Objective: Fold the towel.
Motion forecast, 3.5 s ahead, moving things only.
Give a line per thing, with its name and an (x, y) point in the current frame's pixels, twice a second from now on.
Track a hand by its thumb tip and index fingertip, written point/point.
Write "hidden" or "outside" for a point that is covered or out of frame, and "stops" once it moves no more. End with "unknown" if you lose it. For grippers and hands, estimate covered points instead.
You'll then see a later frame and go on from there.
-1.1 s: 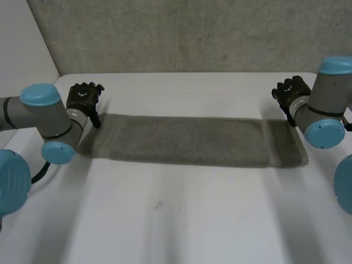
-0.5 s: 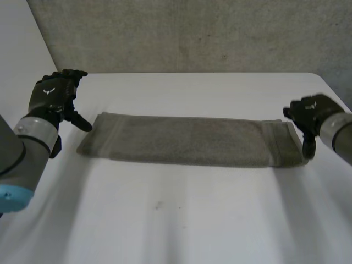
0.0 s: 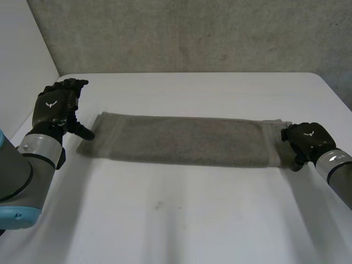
gray towel: (194, 141) (235, 148) (200, 142) (190, 149) (200, 151) (191, 153) (182, 154) (177, 155)
left robot hand: (92, 137)/(87, 82) (93, 139)/(88, 84) (93, 139)/(88, 84) (95, 142)/(91, 87) (100, 141)/(97, 86) (112, 131)/(108, 75) (123, 121)/(120, 64) (130, 114)/(127, 57)
right robot hand: (294, 168)/(284, 139) outside (195, 108)/(179, 99) (198, 148)/(189, 121) (250, 155)/(244, 132) (245, 133)/(237, 97) (239, 111)/(229, 62) (235, 97)/(224, 41)

